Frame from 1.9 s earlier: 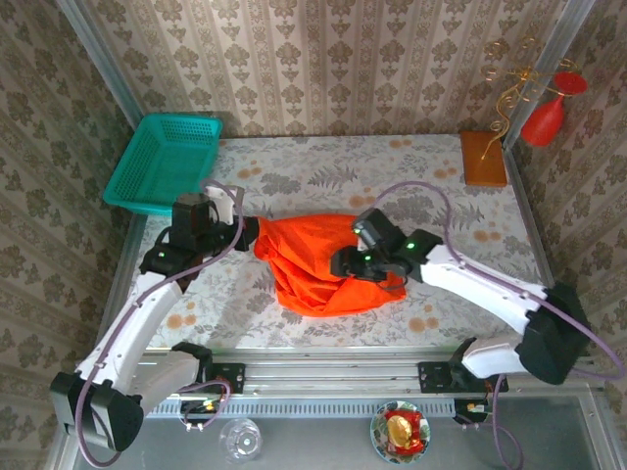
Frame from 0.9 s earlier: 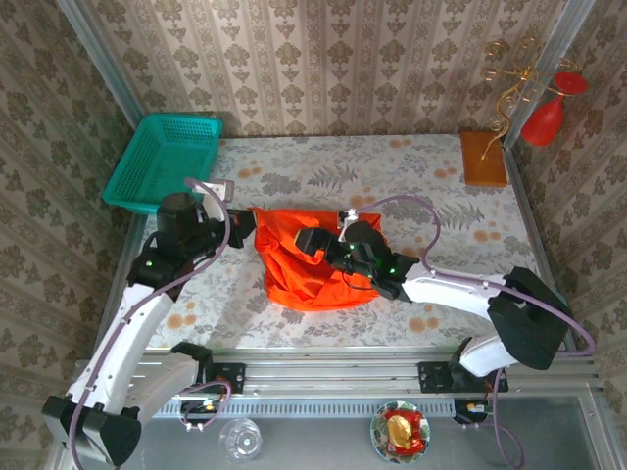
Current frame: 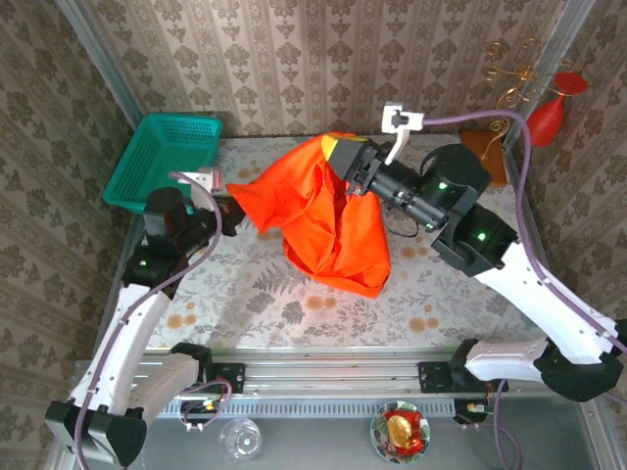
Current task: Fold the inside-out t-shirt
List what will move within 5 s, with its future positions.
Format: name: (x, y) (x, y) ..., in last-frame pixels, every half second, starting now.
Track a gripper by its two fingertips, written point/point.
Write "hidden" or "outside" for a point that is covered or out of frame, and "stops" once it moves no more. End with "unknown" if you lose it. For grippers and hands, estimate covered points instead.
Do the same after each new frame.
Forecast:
orange t-shirt: (323, 210) (231, 187) (267, 206) (302, 225) (325, 236) (330, 237) (333, 238) (333, 238) (333, 238) (335, 238) (338, 241)
robot's left gripper: (246, 196)/(246, 196) (163, 104)/(163, 104) (283, 183)/(283, 183) (317, 210)/(317, 210) (323, 208)/(324, 208) (312, 205)/(324, 206) (293, 219)/(306, 220) (280, 227)/(294, 228) (273, 248)/(288, 249) (278, 243)/(296, 241) (273, 264)/(289, 264)
robot's right gripper: (324, 140)/(325, 140) (305, 162)/(305, 162) (374, 211)/(382, 214) (335, 254)/(356, 251) (303, 246)/(325, 243) (389, 273)/(389, 273) (413, 282)/(436, 292) (408, 256)/(424, 266) (404, 253)/(404, 253) (408, 248)/(408, 248) (420, 244)/(420, 244)

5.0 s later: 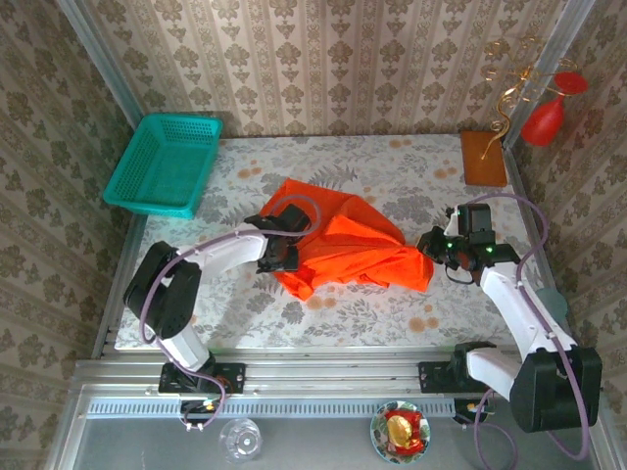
robot's left gripper: (273, 265)/(288, 265) (267, 275)/(276, 274) (276, 278)/(287, 274) (277, 293)/(285, 289) (274, 294)/(284, 289) (286, 290)/(301, 283) (282, 294)/(290, 290) (278, 292)/(287, 286) (274, 291)/(289, 282) (279, 290)/(285, 286) (290, 287)/(290, 287)

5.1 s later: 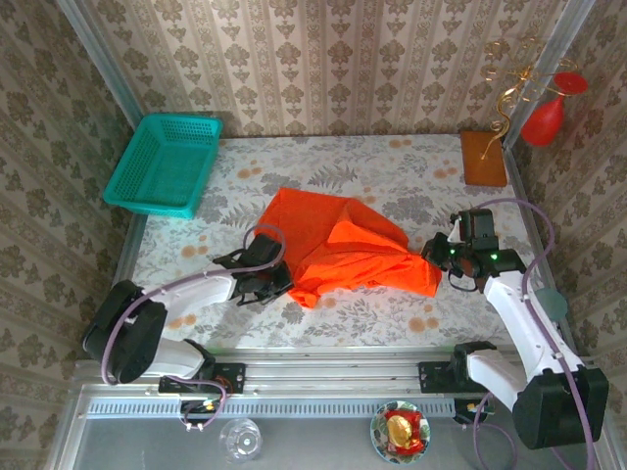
orange t-shirt: (336, 247) (335, 214) (348, 198) (364, 187) (354, 186) (332, 161) (337, 149) (340, 210) (334, 252) stops
robot's left gripper: (289, 286)/(290, 286) (217, 194)/(217, 194) (237, 166)/(237, 165) (220, 127)/(221, 127) (209, 122)/(209, 122) (203, 84)/(204, 84) (189, 66)/(189, 66) (233, 264)/(233, 264) (223, 269)/(231, 262) (249, 275)/(257, 270) (256, 267)/(263, 262)
robot's right gripper: (425, 251)/(425, 251) (439, 181)/(439, 181) (498, 135)/(499, 135) (496, 140)/(496, 140) (476, 147)/(476, 147) (450, 112)/(450, 112) (462, 77)/(463, 77) (415, 260)/(416, 260) (415, 262)/(431, 270) (395, 271)/(418, 284) (399, 281)/(423, 302)

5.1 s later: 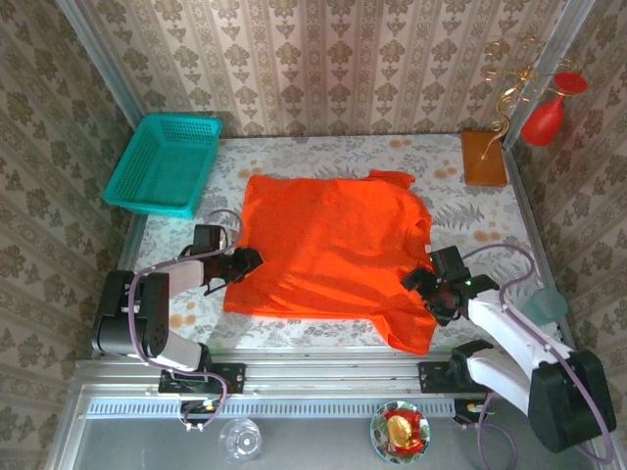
robot's left gripper: (255, 267)/(261, 262) (248, 269)/(255, 263) (242, 273)/(249, 266) (240, 270)/(248, 264) (249, 296)/(257, 291) (245, 276)/(253, 271) (223, 297)/(232, 290) (227, 309)/(234, 305) (228, 310)/(233, 306) (224, 314)/(235, 305) (229, 312)/(232, 310)
robot's right gripper: (408, 286)/(431, 310) (421, 275)/(441, 301) (408, 267)/(429, 291) (426, 260)/(450, 279) (400, 241)/(418, 253) (415, 218)/(432, 232) (418, 246)/(437, 261) (422, 257)/(440, 274) (422, 262)/(440, 279) (417, 269)/(437, 285) (415, 278)/(435, 294)

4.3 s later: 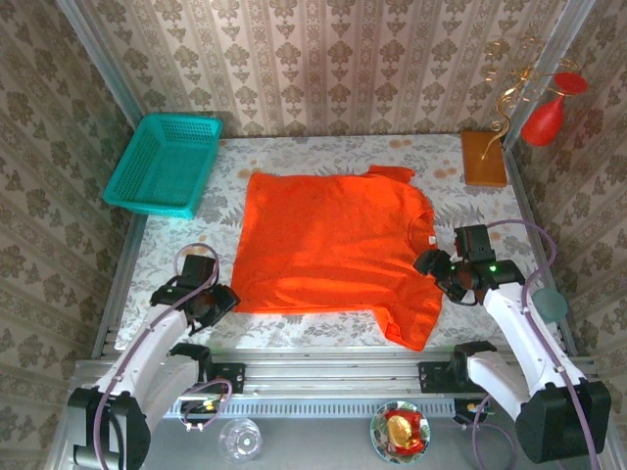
orange t-shirt: (340, 250) (340, 250) (340, 250) (340, 250) (341, 243) (344, 210) (355, 195) (349, 204) (334, 220) (334, 232) (334, 232)
robot's left gripper: (223, 311)/(234, 302) (228, 313)/(234, 308) (231, 309)/(232, 309) (231, 309)/(232, 309) (231, 303)/(231, 303) (213, 211)/(213, 211) (156, 149)/(156, 149) (192, 109)/(192, 109) (227, 138)/(237, 136) (242, 163)/(254, 161) (274, 254)/(278, 253)
robot's right gripper: (419, 267)/(438, 283) (416, 270)/(436, 286) (412, 305)/(431, 319) (419, 325)/(432, 339) (425, 326)/(426, 327) (447, 215)/(447, 215) (560, 136)/(560, 136) (497, 51)/(497, 51) (420, 109)/(437, 116) (406, 158)/(422, 167) (381, 167)/(394, 177)

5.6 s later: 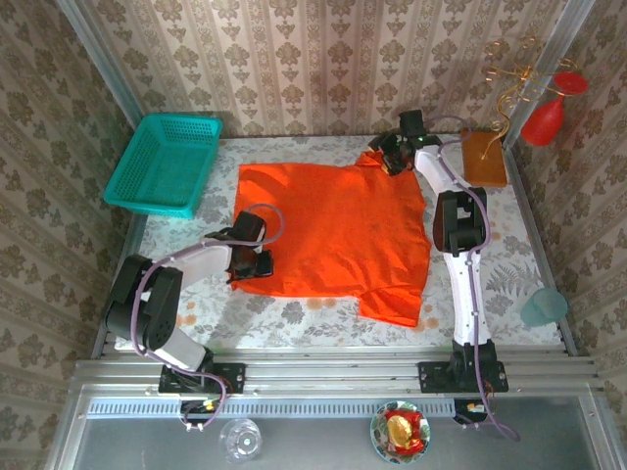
robot's left gripper: (264, 271)/(268, 270) (263, 272)/(267, 271) (264, 272)/(268, 272) (263, 273)/(268, 272) (263, 274)/(268, 273) (261, 276)/(266, 275) (243, 266)/(250, 265) (226, 286)/(234, 285) (228, 282)/(235, 282) (233, 275)/(237, 275) (227, 270)/(227, 270)
robot's right gripper: (373, 149)/(383, 165) (370, 149)/(378, 165) (362, 121)/(368, 136) (365, 125)/(374, 139) (353, 138)/(361, 152) (361, 135)/(368, 150) (372, 124)/(382, 138) (359, 193)/(374, 204) (371, 278)/(389, 286) (385, 287)/(404, 296) (402, 291)/(421, 304)

